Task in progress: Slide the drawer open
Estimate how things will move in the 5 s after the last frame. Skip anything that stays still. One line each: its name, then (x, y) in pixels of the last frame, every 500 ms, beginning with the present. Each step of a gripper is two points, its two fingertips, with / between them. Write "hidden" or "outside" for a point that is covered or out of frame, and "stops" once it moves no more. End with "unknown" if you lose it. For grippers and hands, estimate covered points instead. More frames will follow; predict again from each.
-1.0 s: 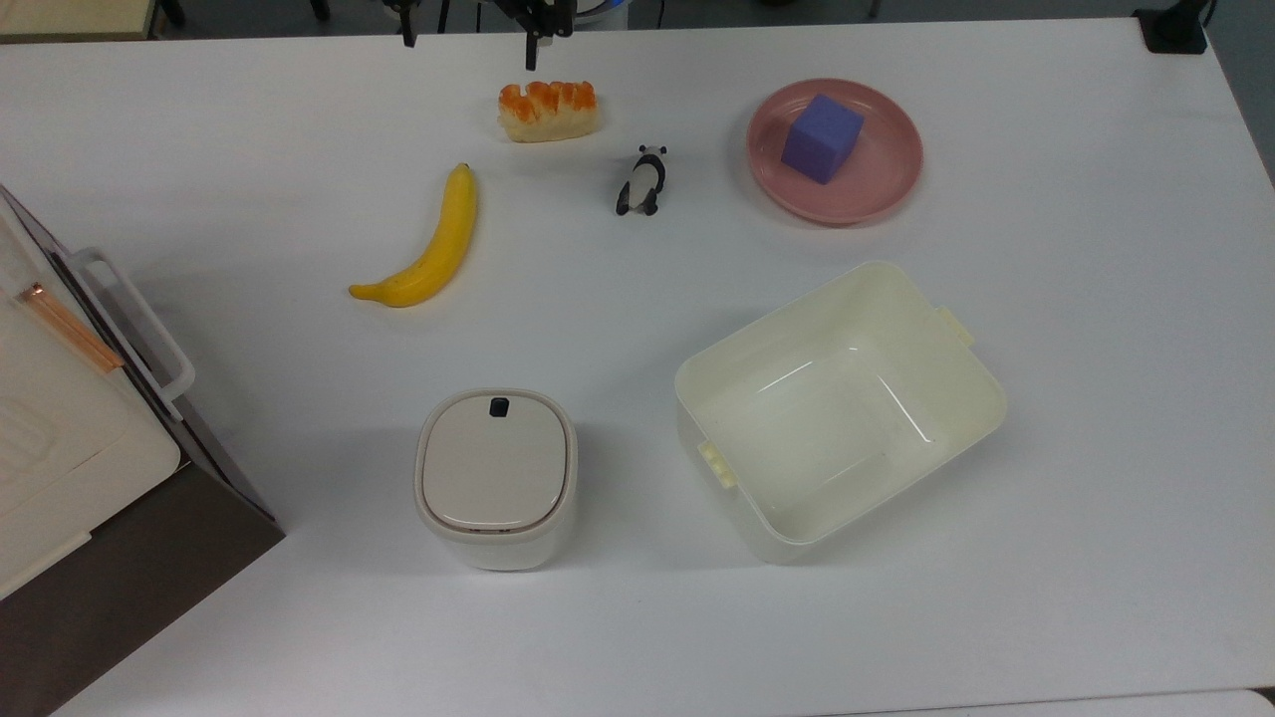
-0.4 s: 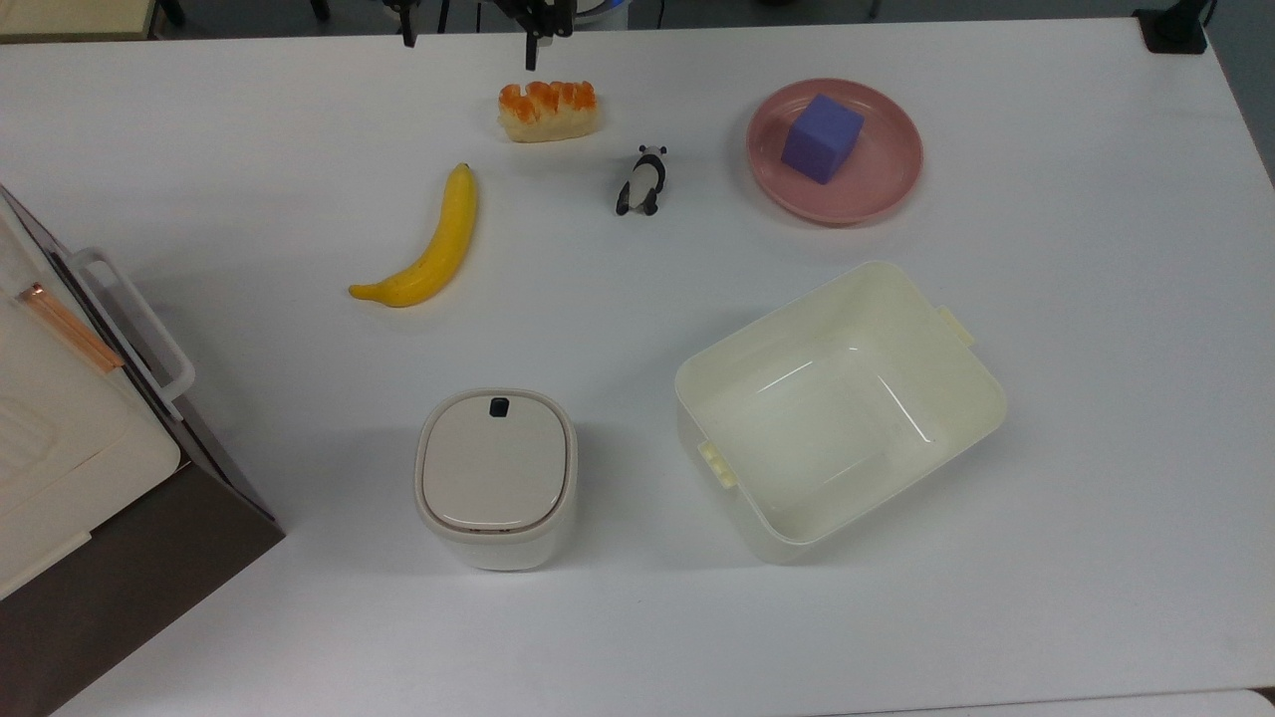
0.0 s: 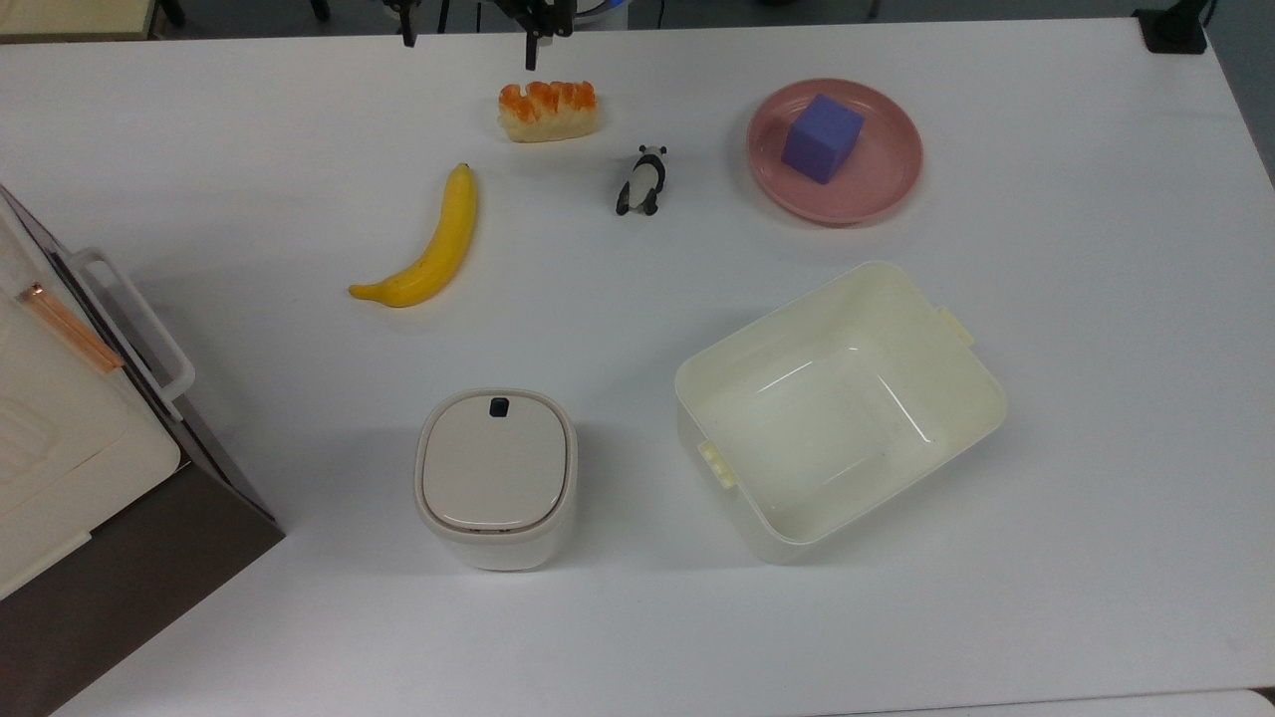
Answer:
gripper: (417, 38)/(527, 59) (428, 44)/(538, 60) (459, 73)/(567, 81) (468, 129)/(570, 110) (388, 260)/(479, 220) (264, 317)/(356, 278) (198, 332)/(282, 302) (177, 331)/(251, 306) (126, 314)/(205, 295) (125, 320)/(187, 305) (133, 319)/(174, 309)

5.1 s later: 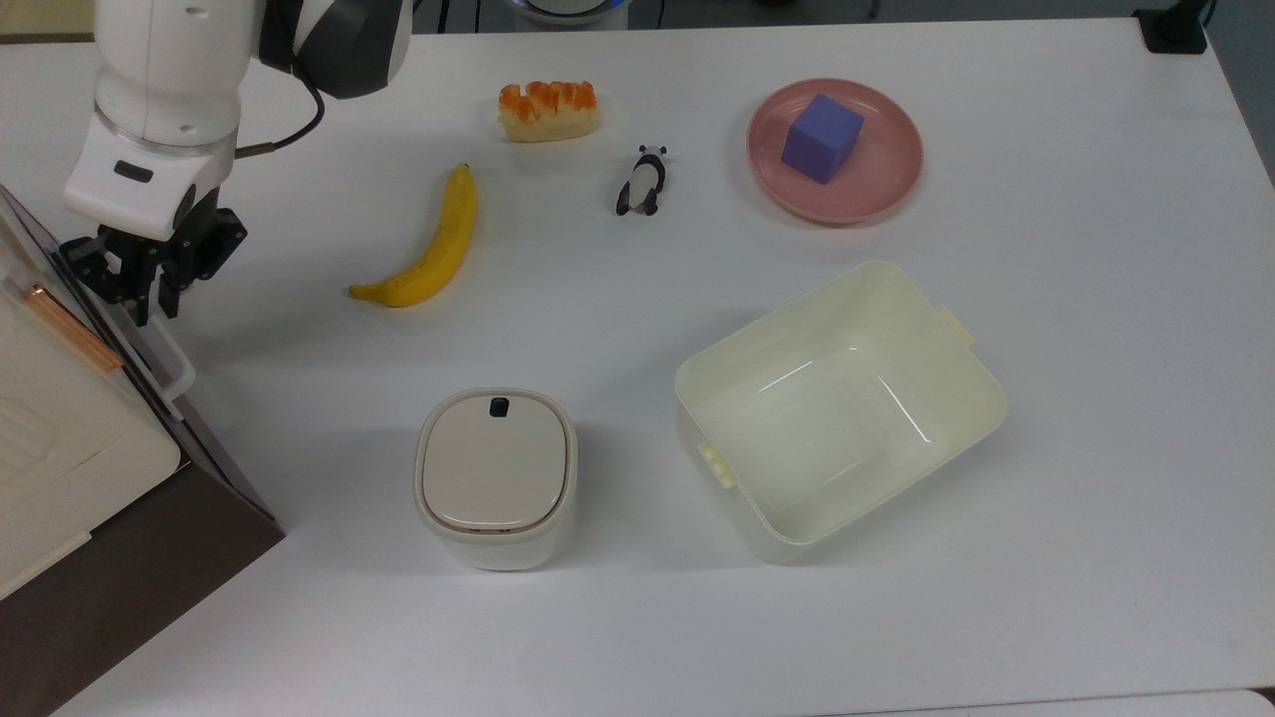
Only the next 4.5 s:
wooden drawer with white handle: (40, 384) (45, 382) (54, 376) (101, 349) (139, 327) (172, 307) stops
gripper: (136, 318)/(168, 310) (144, 317)/(157, 314) (155, 313)/(168, 309) (206, 284)/(218, 281) (245, 264)/(256, 260) (282, 247)/(296, 242) (315, 255)/(364, 236) (395, 193)/(489, 176) (427, 153)/(538, 163) (429, 76)/(542, 92)

